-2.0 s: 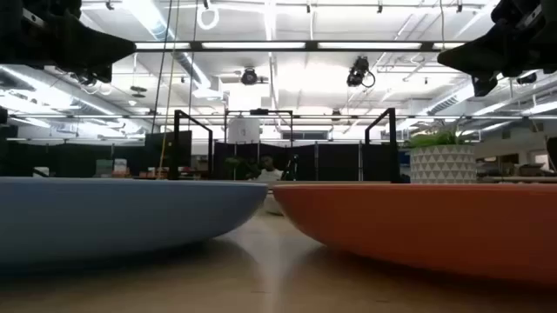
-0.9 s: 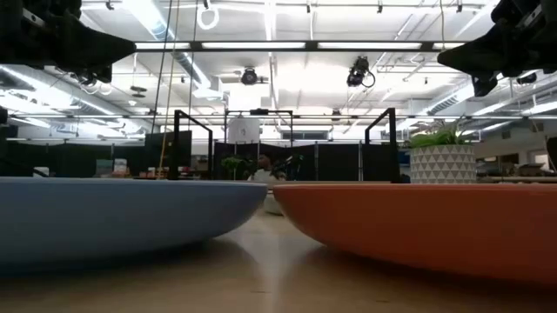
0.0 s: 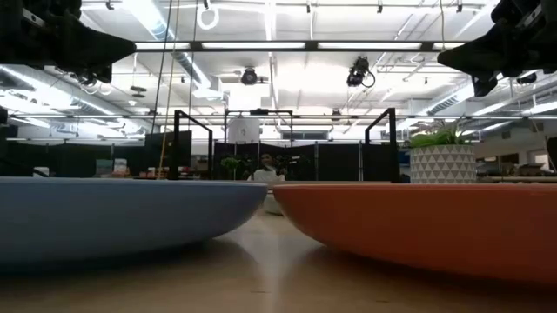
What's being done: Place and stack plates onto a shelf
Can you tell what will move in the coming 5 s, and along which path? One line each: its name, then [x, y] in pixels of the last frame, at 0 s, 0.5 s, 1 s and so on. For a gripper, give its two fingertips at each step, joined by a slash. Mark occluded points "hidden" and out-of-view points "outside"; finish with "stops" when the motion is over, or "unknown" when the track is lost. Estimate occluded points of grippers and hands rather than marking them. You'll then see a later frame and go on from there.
pale green plate: [332, 203] [332, 203] [332, 203] [332, 203] [332, 203] [332, 203] [332, 203] [332, 203] [332, 203] hidden [327, 144]
robot's left gripper: [135, 48]/[133, 47] [134, 39]/[132, 36] [136, 34]/[135, 30] [130, 6]/[128, 3] outside [141, 5]/[139, 2] [162, 29]/[161, 26] [164, 19]/[163, 16] stops
robot's right gripper: [438, 59]/[437, 60] [437, 53]/[437, 54] [435, 22]/[434, 23] [424, 39]/[424, 40] [404, 39]/[404, 40] [375, 83]/[375, 83] [385, 130]/[377, 128] [408, 182]/[392, 177] [412, 207]/[396, 200] [402, 209]/[401, 208] [374, 148]/[371, 147]

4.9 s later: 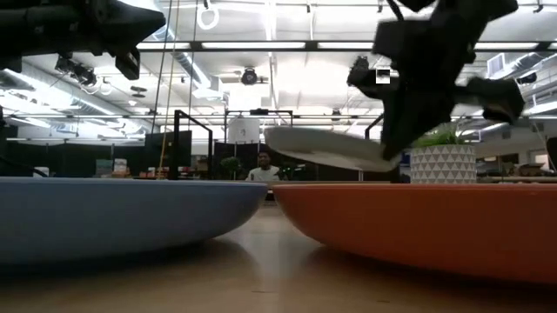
pale green plate: [332, 149] [305, 126] [313, 153] [326, 168] [333, 175] stops
robot's left gripper: [164, 20]/[163, 17] [164, 20]/[163, 18] [164, 24]/[163, 22] [164, 17]/[162, 15] [164, 18]/[163, 16] [164, 19]/[163, 17] [164, 16]/[162, 13] [165, 13]/[163, 11] [170, 34]/[166, 27] stops
robot's right gripper: [384, 156]/[382, 156] [328, 132]/[327, 132] [328, 154]/[327, 153] [335, 169]/[335, 169] [343, 179]/[342, 177] [334, 165]/[331, 161] [346, 143]/[341, 140] [378, 146]/[373, 144] [434, 159]/[427, 156] [473, 162]/[466, 161] [505, 195]/[498, 189]

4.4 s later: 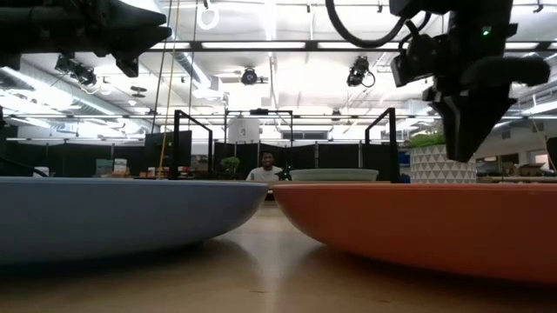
peach plate: hidden hidden hidden hidden hidden [340, 197] [341, 202] [341, 203] [337, 192] [318, 157] [313, 147]
wooden shelf with black frame: [285, 170] [282, 170] [280, 170] [277, 170] stops
robot's left gripper: [171, 31]/[165, 20] [171, 32]/[165, 21] [171, 32]/[165, 21] [171, 31]/[165, 20] [171, 32]/[166, 21] [171, 32]/[166, 21] [171, 37]/[166, 26] [171, 42]/[166, 30] [171, 39]/[166, 27] [171, 34]/[166, 22] [172, 30]/[166, 18]
robot's right gripper: [464, 162]/[456, 159] [498, 185]/[493, 180] [519, 215]/[513, 210] [498, 212]/[494, 211] [467, 185]/[467, 185] [388, 129]/[388, 129] [374, 140]/[367, 140] [404, 202]/[385, 197] [398, 202]/[397, 201] [351, 132]/[350, 132] [328, 146]/[327, 146]

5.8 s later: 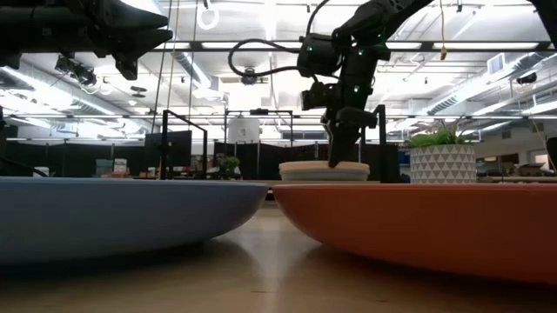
beige plate: hidden hidden hidden hidden hidden hidden hidden [447, 185] [389, 135] [332, 110] [292, 102]
robot's right gripper: [331, 166]/[331, 165] [328, 154]/[326, 152] [364, 120]/[359, 119] [431, 155]/[424, 152] [434, 186]/[426, 181] [443, 205]/[434, 201] [458, 208]/[453, 207] [476, 188]/[475, 188] [447, 107]/[446, 108] [360, 89]/[359, 89] [315, 88]/[314, 88]

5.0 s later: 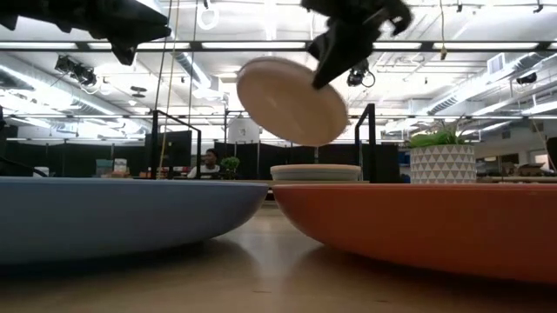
beige plate: [292, 102] [293, 131] [310, 156] [314, 162] [316, 168] stops
robot's left gripper: [170, 32]/[167, 23] [171, 57]/[168, 46] [176, 55]/[171, 44] [177, 53]/[172, 43] [177, 53]/[172, 43] [173, 54]/[164, 42] [166, 90]/[149, 79] [141, 99]/[121, 83] [94, 157]/[66, 150] [85, 188]/[54, 193] [65, 208]/[60, 209]
robot's right gripper: [315, 88]/[314, 88] [305, 126]/[305, 126] [318, 153]/[318, 153] [322, 159]/[321, 159] [330, 161]/[328, 159] [316, 140]/[312, 138] [311, 136]/[308, 135] [326, 124]/[321, 122] [348, 128]/[343, 123] [342, 137]/[338, 132] [339, 138]/[334, 133]

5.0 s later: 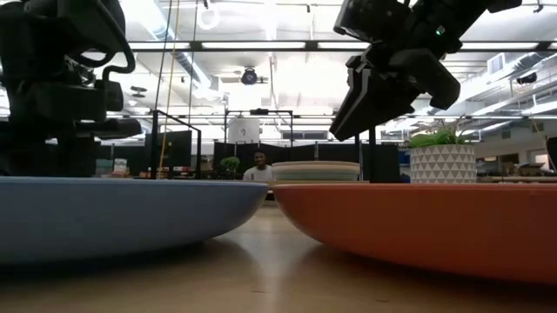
light terracotta plate: hidden [163, 163] [252, 107] [289, 130] [310, 139] [317, 146] [316, 156] [315, 163] stops
robot's left gripper: [65, 208]/[60, 209] [93, 150]/[91, 150] [207, 110]/[206, 110] [266, 133]/[265, 133] [289, 145]/[288, 145] [293, 149]/[292, 150] [292, 148]/[289, 150] [280, 148]/[278, 151] [279, 155]/[277, 157] [283, 145]/[281, 145] [266, 82]/[262, 78]
robot's right gripper: [339, 138]/[334, 133] [345, 141]/[340, 136] [370, 122]/[366, 120] [379, 110]/[377, 109] [386, 108]/[384, 106] [388, 109]/[387, 107] [391, 107]/[389, 106] [392, 117]/[390, 115] [389, 116]/[387, 115] [390, 118]/[388, 115] [401, 127]/[393, 123]

